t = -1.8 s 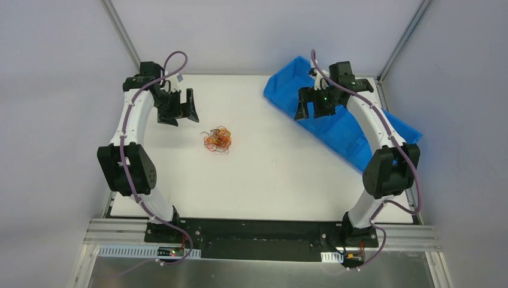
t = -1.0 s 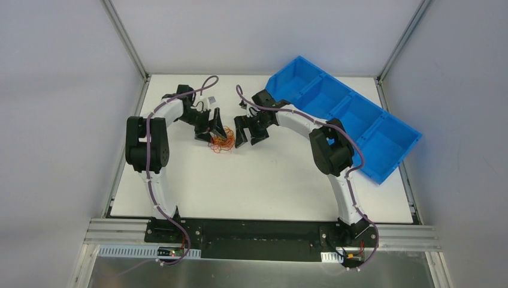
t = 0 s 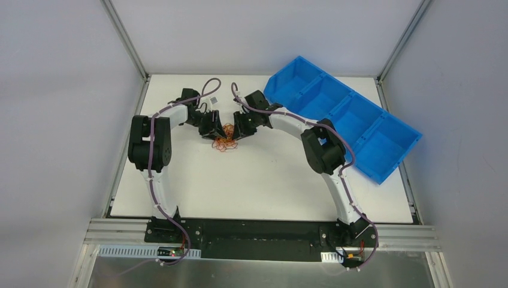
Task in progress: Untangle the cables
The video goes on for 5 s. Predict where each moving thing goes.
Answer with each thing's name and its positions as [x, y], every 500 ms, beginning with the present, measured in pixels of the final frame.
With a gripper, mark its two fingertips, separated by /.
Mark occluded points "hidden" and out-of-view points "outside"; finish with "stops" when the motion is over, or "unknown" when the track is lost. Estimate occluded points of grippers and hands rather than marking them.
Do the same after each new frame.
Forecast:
red cable: [227, 139] [263, 137] [288, 142] [289, 153] [289, 156] stops
red cable: [225, 142] [207, 137] [199, 124] [214, 143] [223, 164] [226, 163] [240, 156] [255, 154] [255, 155] [252, 146] [248, 148]
yellow cable: [226, 138] [204, 135] [194, 123] [213, 139] [224, 158] [232, 151] [246, 142] [259, 153] [260, 154] [242, 138] [237, 130]
thin orange cable: [226, 138] [205, 134] [196, 122] [214, 137] [225, 156] [228, 150] [222, 130] [211, 114] [179, 95] [199, 120] [214, 135]
dark brown cable: [225, 138] [205, 133] [196, 120] [211, 138] [221, 158] [232, 153] [245, 141] [248, 144] [252, 148] [240, 137] [234, 133]
dark brown cable: [224, 138] [204, 132] [194, 118] [208, 137] [218, 158] [216, 156] [183, 124] [164, 95] [163, 94] [190, 126] [203, 142]
pink cable: [225, 140] [207, 134] [201, 120] [217, 138] [226, 158] [220, 151] [200, 123] [177, 91] [165, 83] [187, 120] [199, 139]
pink cable: [224, 140] [206, 134] [199, 120] [214, 138] [223, 158] [215, 151] [189, 119] [160, 83] [156, 76] [182, 120] [194, 142]
robot's left gripper: [221, 139]/[227, 137] [201, 131]/[202, 131] [189, 119]/[189, 119] [202, 141]/[211, 139] [209, 146]/[218, 143] [218, 151]/[218, 151] [158, 110]/[158, 110] [128, 61]/[129, 61] [121, 29]/[121, 29] [163, 97]/[172, 87] [230, 121]/[238, 128]
robot's right gripper: [233, 139]/[236, 139] [273, 139]/[273, 139] [299, 147]/[299, 147] [283, 154]/[295, 150] [245, 146]/[256, 142] [240, 154]/[240, 154] [272, 142]/[272, 142] [277, 152]/[277, 152] [280, 156]/[280, 156] [257, 126]/[257, 126] [247, 125]/[247, 125]

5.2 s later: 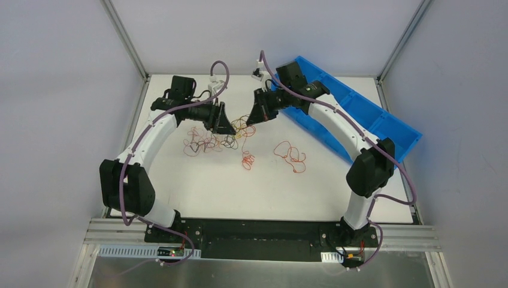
red cable: [248, 151] [251, 148] [254, 146] [263, 149] stops
yellow cable: [238, 130] [238, 127] [241, 122] [266, 135] [252, 160] [237, 174] stops
thin orange cable: [214, 135] [214, 135] [214, 135] [214, 135] [214, 135] [214, 135] [216, 136] [230, 128] [251, 114] [236, 125] [231, 140]
dark brown cable: [234, 134] [236, 128] [234, 121] [190, 100] [185, 98] [191, 112] stops
dark brown cable: [203, 142] [203, 142] [203, 142] [203, 142] [203, 142] [203, 142] [204, 143] [220, 137] [255, 126] [232, 143] [215, 154]
pink cable: [199, 139] [199, 139] [199, 139] [199, 139] [199, 139] [199, 139] [204, 140] [218, 135] [252, 124] [233, 138] [222, 149]
pink cable: [194, 142] [194, 142] [194, 142] [194, 142] [194, 142] [194, 142] [197, 144] [212, 138] [249, 126] [228, 141] [212, 152]
robot's left gripper: [232, 127]/[236, 131] [222, 131]/[232, 137] [226, 129]/[226, 129] [181, 110]/[181, 110] [174, 90]/[176, 90] [185, 136]/[195, 130] [196, 145]/[202, 143] [172, 149]/[173, 149] [185, 136]/[195, 133] [189, 127]/[200, 124] [195, 151]/[206, 149]
robot's right gripper: [247, 123]/[247, 123] [252, 117]/[252, 117] [261, 115]/[261, 115] [280, 132]/[280, 132] [259, 147]/[259, 147] [232, 137]/[241, 136] [214, 135]/[225, 133] [244, 127]/[244, 127] [246, 115]/[246, 115] [216, 115]/[216, 115] [235, 141]/[235, 141]

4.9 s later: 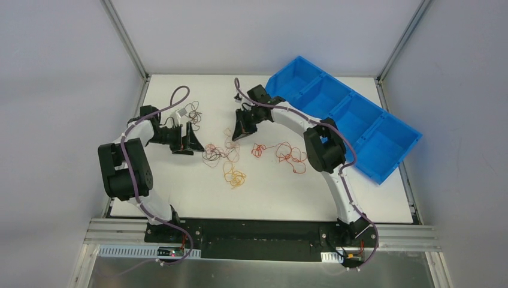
thin orange cable: [230, 140] [236, 137] [243, 133] [254, 130] [256, 135] [256, 135] [255, 134] [241, 120] [235, 120] [237, 130] [247, 143]
dark brown cable: [214, 154] [219, 155] [212, 152] [178, 137] [158, 128] [152, 110] [157, 100] [187, 166] [191, 182] stops
pink cable: [221, 149] [225, 147] [229, 143] [228, 133] [224, 134] [233, 138] [238, 143] [230, 136] [224, 139] [228, 146] [224, 125]
pink cable: [212, 152] [213, 153] [206, 153] [171, 145] [146, 134] [147, 121] [155, 112] [179, 169] [187, 183] stops
robot's left gripper: [194, 151]/[204, 149] [203, 151]/[216, 150] [199, 161]/[200, 161] [138, 141]/[139, 141] [103, 136]/[104, 136] [107, 121]/[108, 121] [134, 93]/[134, 93] [173, 158]/[178, 157] [196, 136]/[207, 140] [229, 118]/[235, 123] [219, 106]/[219, 107]
robot's right gripper: [233, 139]/[233, 139] [237, 139]/[237, 139] [248, 132]/[248, 132] [270, 130]/[270, 130] [276, 134]/[276, 134] [276, 136]/[276, 136] [262, 129]/[262, 129] [245, 118]/[245, 118] [237, 118]/[237, 118] [238, 125]/[238, 125] [254, 128]/[255, 128]

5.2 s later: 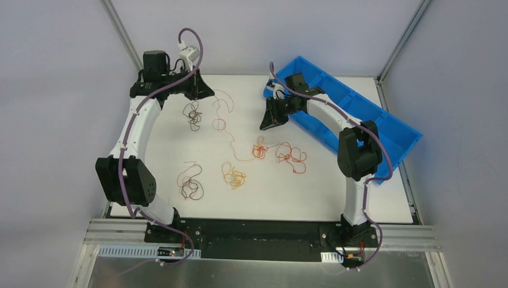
red cable: [291, 158] [291, 158] [291, 158] [291, 158] [291, 158] [291, 158] [291, 158] [291, 158] [291, 158] [291, 158] [302, 164]
red cable: [265, 150] [264, 150] [264, 150] [264, 149] [264, 149] [265, 149] [264, 146] [263, 144] [263, 144] [263, 145] [259, 131]
thin orange cable: [251, 149] [250, 144] [249, 141] [248, 143] [247, 141] [249, 140] [247, 131] [248, 127] [248, 128] [249, 131] [251, 133]
pink cable: [222, 116] [225, 99] [225, 92] [207, 81] [174, 70] [151, 45] [198, 67] [230, 87] [225, 98] stops
robot's left gripper: [214, 92]/[215, 92] [215, 68]/[215, 69] [217, 69]/[217, 69] [175, 44]/[175, 44] [151, 65]/[151, 65] [129, 22]/[130, 22] [191, 45]/[192, 45] [217, 68]/[218, 68] [245, 113]/[251, 119] [267, 140]/[269, 151] [265, 134]/[265, 134]
robot's right gripper: [260, 129]/[262, 129] [257, 128]/[266, 127] [231, 120]/[238, 115] [238, 136]/[238, 136] [229, 118]/[229, 118] [249, 137]/[249, 137] [238, 109]/[239, 109] [270, 125]/[280, 125] [293, 155]/[304, 153] [300, 168]/[310, 166] [319, 175]/[319, 175]

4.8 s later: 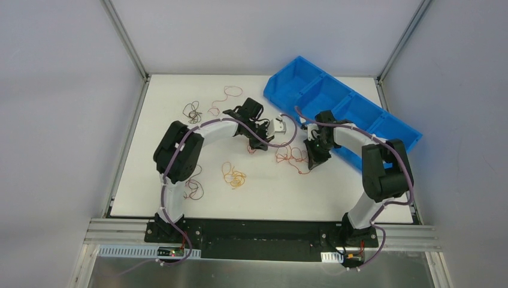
red cable: [294, 158] [309, 170] stops
red cable: [261, 147] [253, 111] [243, 94] [253, 124] [261, 137] [267, 131] [268, 125] [269, 117] [321, 105] [355, 99] [346, 104]
thin orange cable: [249, 131] [247, 128] [234, 115] [241, 144] [251, 154] [249, 150] [243, 144] [235, 137] [234, 140] stops
robot's left gripper: [267, 148]/[267, 149] [247, 77]/[247, 77] [241, 76]/[242, 77] [256, 117]/[256, 117] [264, 124]/[265, 126] [243, 134]/[254, 140] [264, 147]/[271, 148] [236, 143]/[237, 143] [231, 147]/[231, 147] [228, 146]/[229, 146] [223, 139]/[238, 137]
robot's right gripper: [310, 168]/[310, 168] [327, 182]/[327, 182] [314, 174]/[324, 171] [283, 138]/[296, 133] [271, 134]/[271, 134] [276, 132]/[276, 132] [278, 131]/[278, 131] [308, 101]/[308, 101] [347, 71]/[347, 71] [395, 53]/[395, 53] [404, 63]/[404, 63]

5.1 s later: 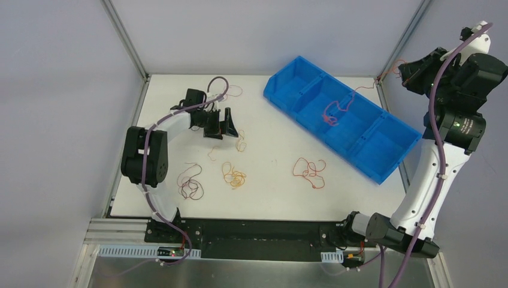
red cable: [309, 172] [309, 172] [309, 172] [309, 172] [309, 172] [309, 172] [322, 151] [368, 138] [376, 141] [378, 150] [378, 150]
red cable: [344, 104] [384, 130] [372, 148] [374, 154] [375, 155] [375, 155] [375, 155] [375, 155] [376, 158] [376, 158] hidden
robot's left gripper: [223, 137]/[238, 135] [222, 121]/[237, 123] [220, 119]/[236, 121] [219, 122]/[235, 124] [218, 126]/[234, 127] [214, 131]/[231, 134] [207, 130]/[225, 136] [210, 130]/[227, 135] [206, 131]/[224, 137] [203, 137]/[220, 138] [214, 160]/[222, 156]
robot's right gripper: [403, 66]/[403, 66] [398, 101]/[398, 101] [394, 120]/[394, 120] [369, 125]/[387, 130] [310, 163]/[328, 159] [299, 172]/[311, 165] [318, 149]/[318, 149] [382, 122]/[382, 122] [388, 131]/[388, 131] [343, 122]/[359, 119] [260, 156]/[268, 150]

